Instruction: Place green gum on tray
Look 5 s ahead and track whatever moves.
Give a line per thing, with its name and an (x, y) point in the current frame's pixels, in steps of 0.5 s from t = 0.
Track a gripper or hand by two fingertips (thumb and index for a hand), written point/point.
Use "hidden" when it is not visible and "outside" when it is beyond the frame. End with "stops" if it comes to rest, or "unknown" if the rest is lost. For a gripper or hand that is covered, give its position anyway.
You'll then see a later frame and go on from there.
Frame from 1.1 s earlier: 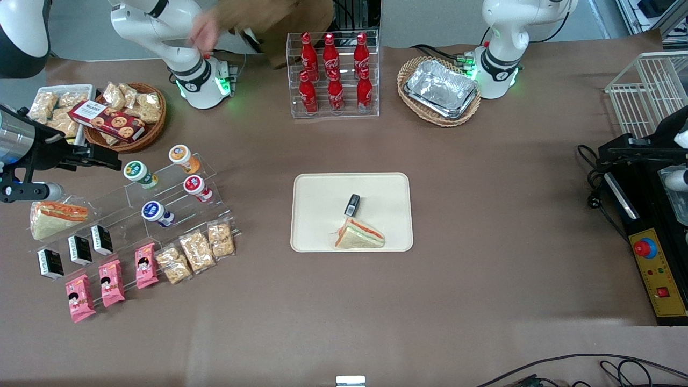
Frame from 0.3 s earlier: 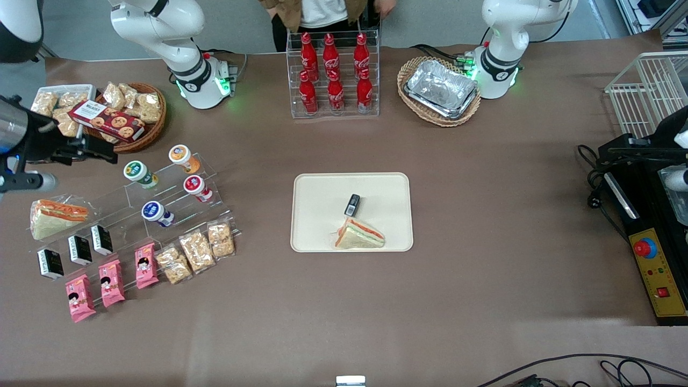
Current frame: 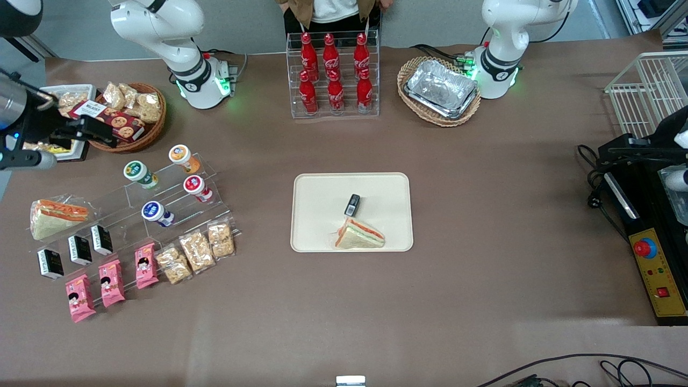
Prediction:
green-lidded gum bottle: (141, 174) (141, 174) (141, 174) (141, 174) (141, 174) (141, 175) (126, 177) (106, 165) (144, 157) (220, 153) (283, 168)
black robot gripper: (116, 141)/(113, 131) (129, 140)/(126, 129) (135, 152)/(136, 140) (141, 165)/(146, 152) (145, 177)/(153, 162) (142, 178)/(149, 165) (127, 180)/(134, 167) (107, 168)/(113, 155) (143, 161)/(150, 147) (221, 156)/(229, 141) (287, 173)/(294, 159)
human hand on the right: (383, 4)/(385, 9) outside outside outside (385, 18)/(389, 23) (377, 12)/(382, 17) (379, 25)/(384, 29) (373, 15)/(376, 21) outside (351, 16)/(356, 23) outside

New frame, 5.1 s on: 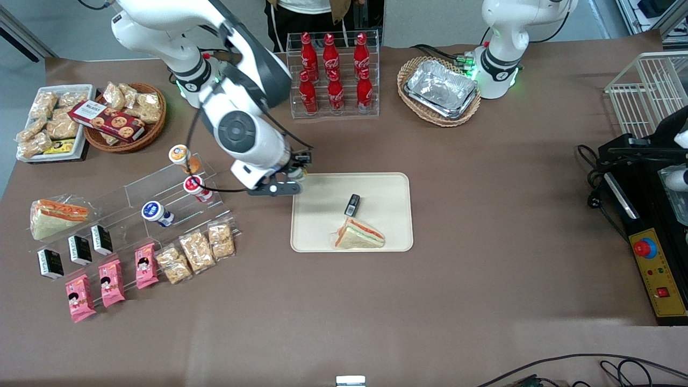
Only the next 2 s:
green-lidded gum bottle: (295, 172) (304, 183) (307, 188) stops
black robot gripper: (299, 177)/(306, 163) (308, 188)/(315, 175) (313, 194)/(319, 181) (313, 197)/(323, 181) (289, 199)/(302, 184)

